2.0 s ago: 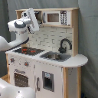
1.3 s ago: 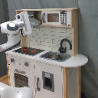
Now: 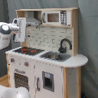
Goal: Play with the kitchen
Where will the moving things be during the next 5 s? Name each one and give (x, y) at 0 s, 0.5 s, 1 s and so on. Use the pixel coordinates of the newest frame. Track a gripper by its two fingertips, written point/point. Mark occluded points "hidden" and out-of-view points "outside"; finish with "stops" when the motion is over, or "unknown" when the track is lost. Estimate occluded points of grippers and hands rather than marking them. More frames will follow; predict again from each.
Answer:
gripper: (31, 26)/(31, 35) (32, 29)/(30, 38) (35, 33)/(31, 42) (38, 36)/(33, 44) (40, 39)/(34, 46) (43, 43)/(37, 49) (47, 48)/(40, 53) (51, 51)/(43, 55) (53, 52)/(44, 55) (54, 53)/(46, 56) (55, 55)/(47, 57)

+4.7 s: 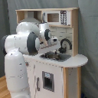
small steel pot: (54, 57) (54, 57) (54, 57) (54, 56) (54, 55) (53, 52) (52, 49) (50, 46) (44, 44) (38, 42) hidden
gripper: (55, 54)/(46, 56) (54, 55)/(46, 58) (53, 57)/(45, 60) (51, 58)/(47, 59) (47, 56)/(47, 56) (46, 55)/(46, 55) (48, 53)/(48, 53) (44, 48)/(44, 48) (39, 46)/(39, 46) (33, 44)/(33, 44) (27, 45)/(27, 45)

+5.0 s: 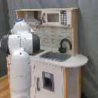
gripper: (27, 45)/(27, 45) (24, 45)/(24, 45) (23, 46)/(23, 46) (23, 47)/(23, 47) (23, 47)/(23, 47) (22, 47)/(22, 47) (22, 47)/(22, 47) (22, 47)/(22, 47) (21, 46)/(21, 46) (21, 46)/(21, 46) (20, 45)/(20, 45)

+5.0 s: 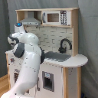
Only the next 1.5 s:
gripper: (20, 45)/(20, 45) (18, 45)/(18, 45) (18, 48)/(18, 48) (20, 48)/(20, 48)

